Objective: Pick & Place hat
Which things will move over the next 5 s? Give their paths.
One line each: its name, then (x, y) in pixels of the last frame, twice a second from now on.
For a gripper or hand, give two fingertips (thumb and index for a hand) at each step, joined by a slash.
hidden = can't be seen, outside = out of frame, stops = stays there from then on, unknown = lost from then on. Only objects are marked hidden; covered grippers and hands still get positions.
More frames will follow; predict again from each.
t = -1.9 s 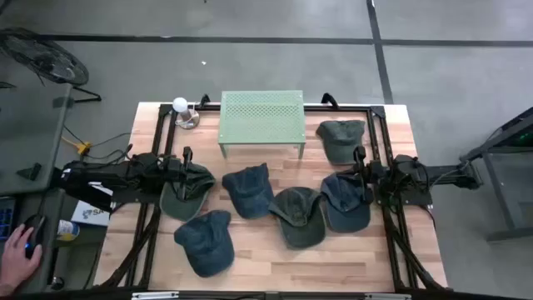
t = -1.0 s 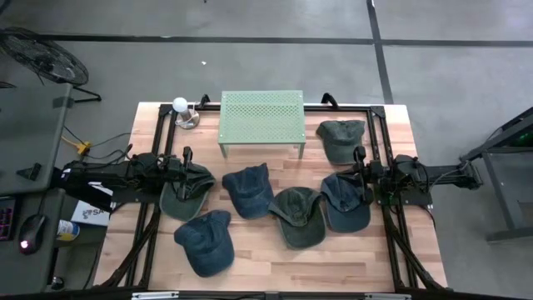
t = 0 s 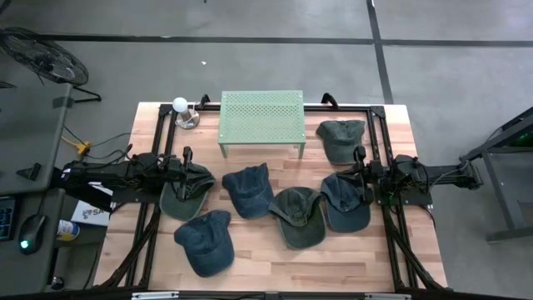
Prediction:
human hand: outside outside outside outside outside (364, 292)/(380, 278) (358, 285)/(374, 273) (351, 276)/(367, 266) (347, 272)/(363, 263) (346, 272)/(361, 263) (352, 275)/(366, 265)
robot's right gripper: (336, 175)/(336, 175) (339, 173)/(339, 173) (348, 141)/(348, 141) (353, 124)/(356, 124) (340, 130)/(353, 131) (337, 124)/(350, 124) (341, 127)/(355, 126) (337, 129)/(351, 127) (337, 132)/(349, 130) (341, 131)/(347, 131) (343, 130)/(344, 130)

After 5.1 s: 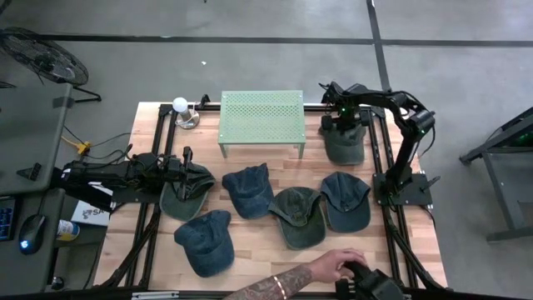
dark green baseball cap: (343, 141) (341, 141) (340, 140) (340, 138) (340, 137) (340, 136) (340, 135) (325, 131) (310, 127) (297, 123) (285, 118)
robot's right gripper: (343, 129)/(343, 129) (334, 123)/(343, 122) (331, 126)/(345, 126) (333, 128)/(339, 128) (339, 127)/(340, 127) (345, 119)/(346, 119) (348, 118)/(348, 118) (348, 124)/(349, 123) (327, 111)/(328, 110) (295, 100)/(296, 100) (282, 92)/(283, 92)

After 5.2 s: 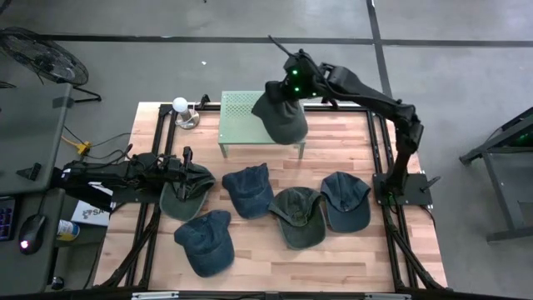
dark green baseball cap: (280, 117) (267, 122) (272, 114) (277, 112) stops
robot's right gripper: (275, 92)/(275, 92) (255, 99)/(256, 99) (265, 87)/(266, 87) (275, 85)/(275, 85) (276, 88)/(277, 88) (276, 89)/(278, 89) (273, 91)/(279, 91) (271, 89)/(281, 88) (305, 108)/(316, 103) (329, 144)/(341, 141) (330, 174)/(340, 171)

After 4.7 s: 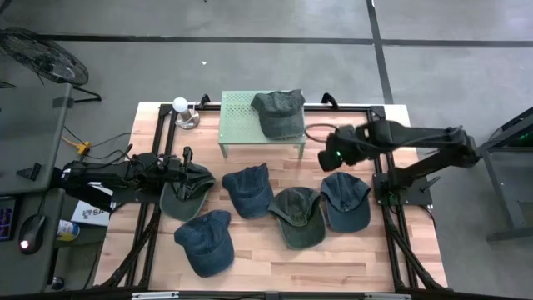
navy blue baseball cap: (346, 202) (346, 202) (346, 202) (346, 202) (346, 202) (346, 202) (340, 202) (334, 201) (330, 199) (331, 197) (333, 192)
robot's right gripper: (332, 161)/(343, 158) (329, 185)/(338, 181) (353, 189)/(364, 188) (361, 193)/(373, 193) (362, 189)/(374, 191) (360, 190)/(371, 193) (358, 194)/(370, 197) (334, 193)/(345, 196) (337, 189)/(348, 192) (341, 186)/(345, 187) (343, 181)/(343, 181)

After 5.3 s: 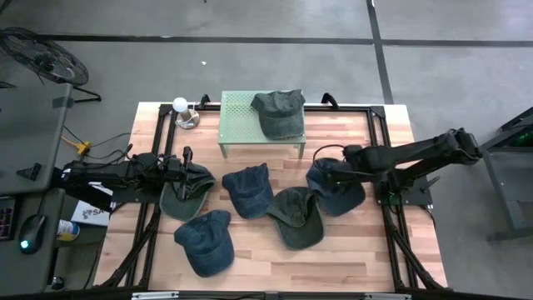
navy blue baseball cap: (335, 186) (327, 171) (327, 172) (323, 167) (309, 165) (287, 166) (280, 163) (274, 161) (268, 159) stops
robot's left gripper: (212, 176)/(212, 176) (212, 176)/(212, 176) (209, 156)/(209, 157) (209, 158)/(209, 159) (209, 164)/(209, 165) (218, 149)/(217, 162) (246, 154)/(247, 171) (251, 155)/(253, 171) (251, 157)/(253, 168) (252, 168)/(252, 168) (254, 166)/(254, 166)
robot's right gripper: (344, 171)/(344, 171) (344, 163)/(344, 163) (344, 165)/(344, 165) (340, 161)/(340, 161) (329, 154)/(329, 154) (301, 155)/(301, 155) (287, 150)/(287, 150) (285, 149)/(285, 149) (285, 146)/(285, 146) (286, 145)/(286, 145) (304, 128)/(310, 122)

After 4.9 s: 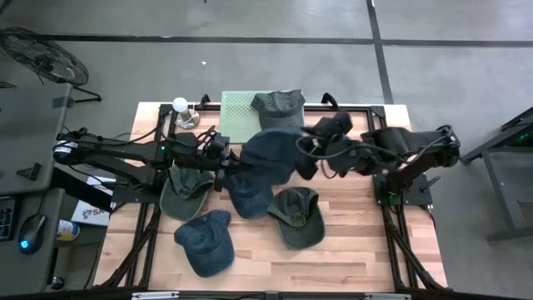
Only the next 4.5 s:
navy blue baseball cap: (272, 156) (255, 157) (264, 150) (268, 146) (271, 141) (273, 138) stops
robot's left gripper: (254, 166)/(254, 166) (254, 150)/(255, 150) (267, 141)/(267, 141) (272, 134)/(272, 134) (272, 130)/(272, 130) (273, 131)/(273, 131) (273, 132)/(273, 132) (273, 132)/(273, 132) (273, 134)/(273, 134) (266, 128)/(267, 135)
robot's right gripper: (298, 133)/(302, 127) (298, 142)/(305, 131) (274, 153)/(280, 143) (273, 157)/(282, 141) (274, 156)/(284, 140) (271, 154)/(282, 139) (271, 153)/(281, 138) (271, 153)/(282, 139) (275, 149)/(276, 147) (281, 152)/(281, 151)

